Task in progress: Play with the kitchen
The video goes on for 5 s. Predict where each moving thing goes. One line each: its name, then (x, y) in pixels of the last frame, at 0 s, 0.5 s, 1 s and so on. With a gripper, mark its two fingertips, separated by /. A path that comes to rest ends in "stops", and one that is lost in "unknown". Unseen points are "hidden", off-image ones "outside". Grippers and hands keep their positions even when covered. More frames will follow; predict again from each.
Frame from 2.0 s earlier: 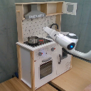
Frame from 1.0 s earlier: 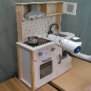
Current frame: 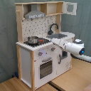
gripper: (50, 40)/(53, 43) (51, 42)/(53, 45) (51, 41)/(53, 46) (51, 42)/(52, 47) (51, 45)/(52, 51) (51, 50)/(52, 57) (53, 54)/(54, 61) (55, 55)/(56, 62) (56, 53)/(57, 61) (55, 54)/(56, 61) (52, 55)/(53, 62)

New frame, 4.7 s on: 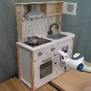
white oven door with window and gray handle: (46, 70) (46, 70) (46, 70) (46, 70) (47, 71) (48, 72) (49, 73) (49, 73) (50, 74) (51, 74) (51, 75)
gripper: (54, 55)/(55, 62) (51, 55)/(52, 62) (50, 55)/(50, 61) (50, 58)/(50, 58) (52, 59)/(52, 59) (53, 60)/(53, 60) (54, 60)/(54, 60) (54, 61)/(54, 61) (55, 62)/(55, 62) (55, 64)/(55, 64) (56, 64)/(55, 65)

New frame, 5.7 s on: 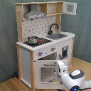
gripper: (55, 62)/(54, 70) (53, 63)/(53, 70) (52, 60)/(52, 67) (50, 58)/(52, 65) (50, 56)/(52, 62) (51, 53)/(54, 59) (52, 50)/(56, 56) (53, 49)/(59, 54) (56, 46)/(62, 51) (59, 46)/(66, 51) (63, 46)/(71, 51)

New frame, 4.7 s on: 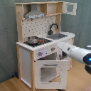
gripper: (60, 46)/(68, 51) (64, 46)/(72, 50) (66, 42)/(75, 46) (65, 41)/(74, 44) (65, 43)/(74, 46) (64, 45)/(73, 46) (63, 48)/(71, 49) (60, 50)/(69, 50) (58, 51)/(66, 51) (57, 52)/(65, 53) (56, 54)/(64, 55)

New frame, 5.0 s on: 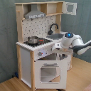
white oven door with window and gray handle: (51, 75) (51, 75) (51, 75) (51, 75) (51, 75) (51, 75) (51, 75) (51, 77) (51, 78) (50, 79) (50, 79)
gripper: (56, 54)/(64, 55) (59, 56)/(61, 56) (60, 56)/(60, 56) (60, 58)/(60, 58) (59, 61)/(59, 61) (60, 63)/(60, 63) (61, 67)/(61, 67) (63, 71)/(63, 71) (65, 73)/(65, 73) (67, 75)/(67, 75) (66, 75)/(67, 75)

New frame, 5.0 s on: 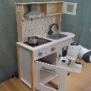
gripper: (66, 75)/(67, 75) (62, 73)/(71, 76) (61, 71)/(69, 74) (59, 68)/(67, 72) (57, 65)/(65, 69) (57, 62)/(65, 67) (58, 58)/(66, 63) (61, 53)/(67, 59) (63, 49)/(70, 55) (65, 47)/(72, 53) (65, 48)/(72, 52)

